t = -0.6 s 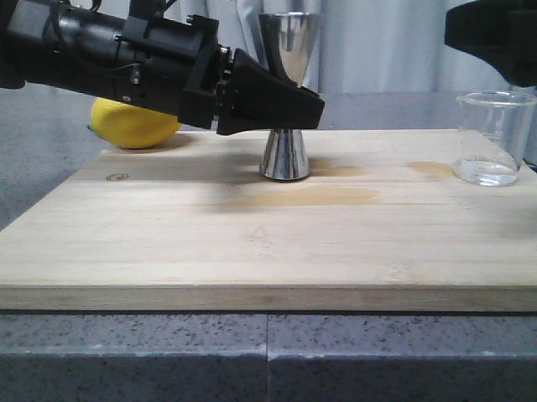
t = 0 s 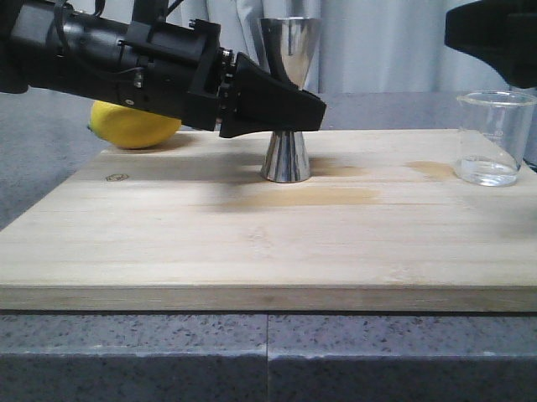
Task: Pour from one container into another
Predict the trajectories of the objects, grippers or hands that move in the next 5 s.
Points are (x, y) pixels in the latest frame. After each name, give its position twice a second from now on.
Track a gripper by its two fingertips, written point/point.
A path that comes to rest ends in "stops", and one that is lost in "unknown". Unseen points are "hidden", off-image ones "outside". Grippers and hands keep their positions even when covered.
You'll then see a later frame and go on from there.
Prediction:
robot's left gripper: (321, 114)/(324, 119) (320, 105)/(327, 115) (309, 100)/(318, 109) (272, 96)/(283, 105) (181, 56)/(195, 67) outside outside outside outside outside outside

